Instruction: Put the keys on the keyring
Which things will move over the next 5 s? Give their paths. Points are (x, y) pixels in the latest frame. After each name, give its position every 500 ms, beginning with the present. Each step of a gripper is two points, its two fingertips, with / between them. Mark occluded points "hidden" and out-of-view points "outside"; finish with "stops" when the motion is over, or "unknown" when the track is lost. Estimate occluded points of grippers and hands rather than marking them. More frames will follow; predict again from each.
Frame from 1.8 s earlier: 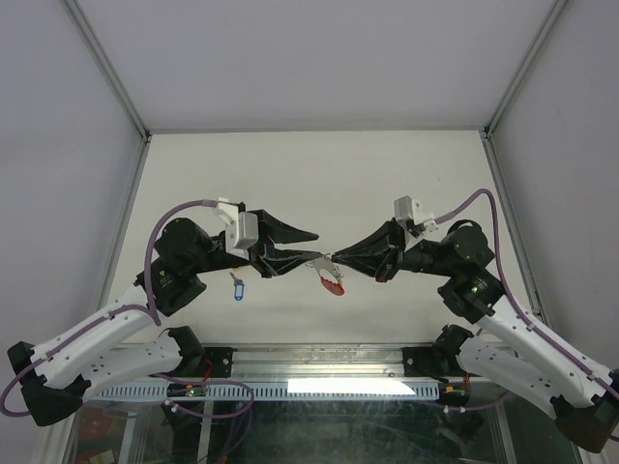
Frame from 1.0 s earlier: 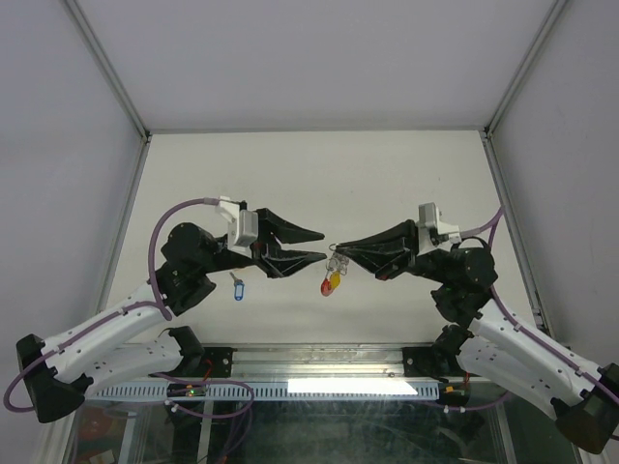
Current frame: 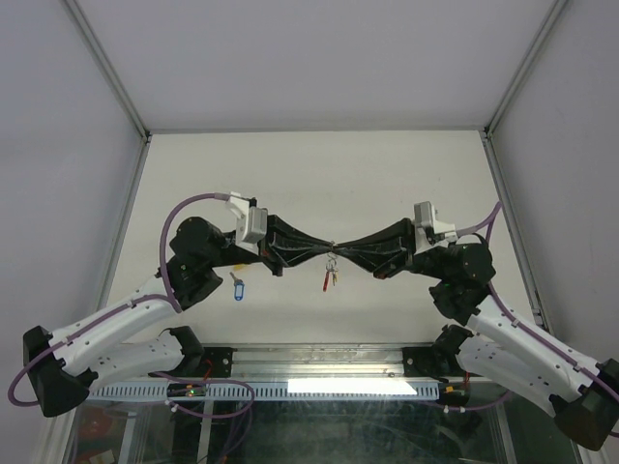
robot's right gripper: (333, 247)/(333, 247) (339, 248)/(340, 241) (341, 256)/(342, 248) (337, 261)/(338, 253) (331, 261)/(332, 254) (330, 258)/(330, 258) (340, 260)/(340, 260) (342, 253)/(342, 253) (343, 249)/(343, 249) (340, 247)/(340, 247) (340, 245)/(340, 243)

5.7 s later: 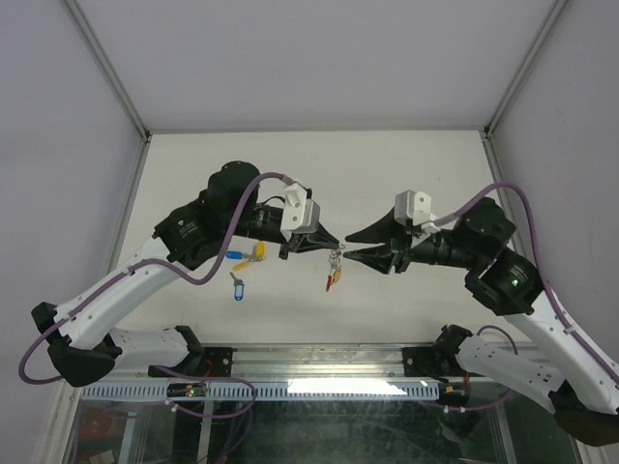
metal keyring with red handle: (334, 267) (335, 269) (332, 272) (328, 276) (328, 278) (325, 269) (325, 253) (335, 249) (340, 251) (346, 253) (354, 258)
robot's left gripper: (340, 245)/(340, 246) (335, 252)/(335, 254) (335, 255)/(335, 257) (333, 258)/(333, 259) (335, 244)/(334, 255) (327, 228)/(328, 238) (324, 222)/(326, 230) (328, 221)/(329, 229) (336, 220)/(338, 231) (343, 223)/(343, 234) (348, 234)/(348, 236)
robot's right gripper: (342, 251)/(344, 238) (336, 257)/(338, 246) (334, 257)/(334, 251) (332, 259)/(332, 259) (331, 257)/(331, 257) (326, 250)/(326, 250) (333, 234)/(333, 234) (342, 225)/(342, 225) (346, 229)/(346, 229) stops

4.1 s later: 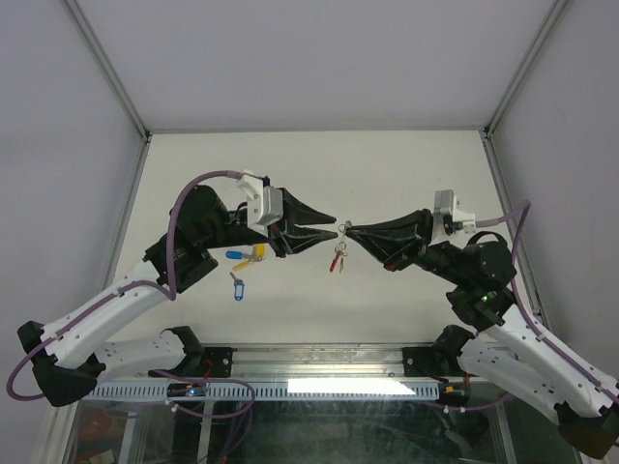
metal keyring with red handle: (339, 248) (348, 254) (354, 259) (351, 260) (345, 264) (339, 272) (340, 272) (339, 269) (343, 269) (337, 262) (336, 264)
robot's left gripper: (337, 221)/(339, 233) (345, 225)/(345, 235) (349, 235)/(349, 236) (345, 237)/(345, 238) (342, 247)/(342, 248) (341, 251)/(341, 252) (341, 251)/(341, 253) (341, 251)/(341, 252) (339, 239)/(337, 254) (341, 234)/(339, 251) (344, 240)/(343, 246)
robot's right gripper: (348, 228)/(348, 228) (349, 231)/(349, 231) (350, 232)/(350, 232) (357, 241)/(359, 234) (349, 250)/(350, 242) (348, 251)/(349, 242) (343, 256)/(344, 246) (342, 252)/(342, 252) (348, 248)/(348, 248) (343, 243)/(343, 243) (343, 242)/(343, 242)

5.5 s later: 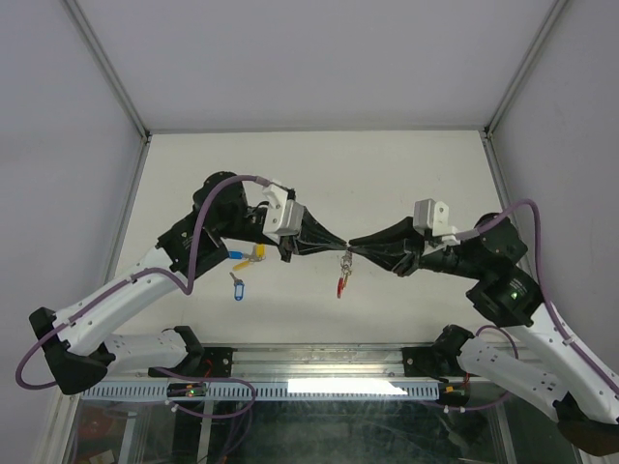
robot's left gripper: (347, 245)/(347, 246) (349, 251)/(349, 252) (346, 254)/(346, 256) (346, 254)/(346, 256) (345, 256)/(345, 257) (345, 243)/(342, 259) (327, 232)/(328, 249) (300, 221)/(309, 232) (262, 226)/(276, 227) (232, 254)/(246, 248) (227, 276)/(237, 269)

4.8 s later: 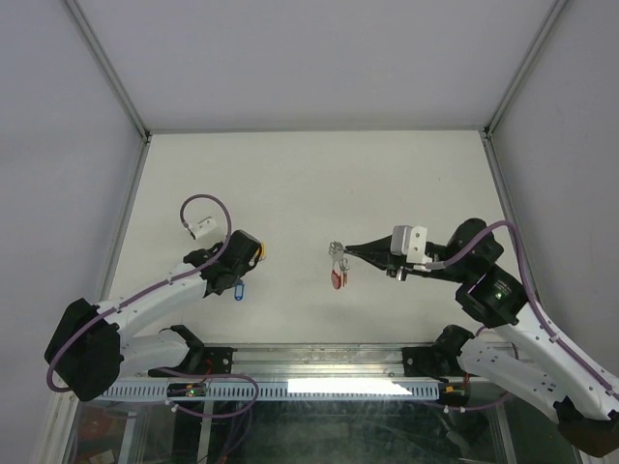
robot's left gripper: (228, 271)/(238, 264) (233, 281)/(242, 275) (238, 281)/(245, 276) (240, 284)/(246, 280) (242, 283)/(245, 281) (240, 281)/(246, 278) (246, 277)/(257, 270) (229, 251)/(241, 246) (241, 256)/(252, 252) (252, 266)/(264, 263) (248, 277)/(259, 274)

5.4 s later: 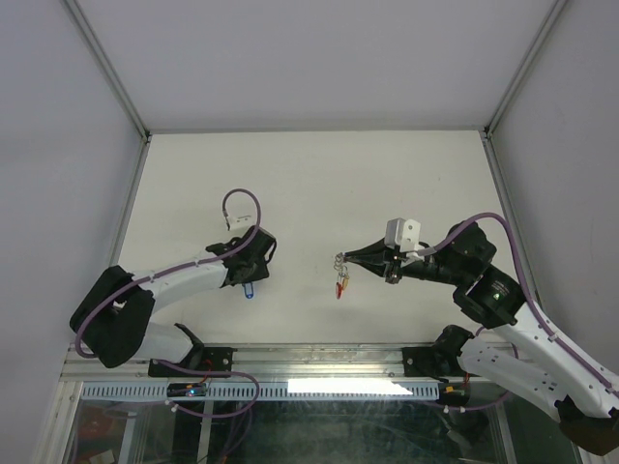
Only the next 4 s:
robot's left gripper: (253, 275)/(262, 273) (273, 274)/(282, 274) (252, 274)/(265, 268) (243, 288)/(253, 278) (244, 284)/(251, 276) (246, 282)/(251, 277) (248, 282)/(251, 278) (247, 285)/(250, 281) (247, 285)/(248, 284)

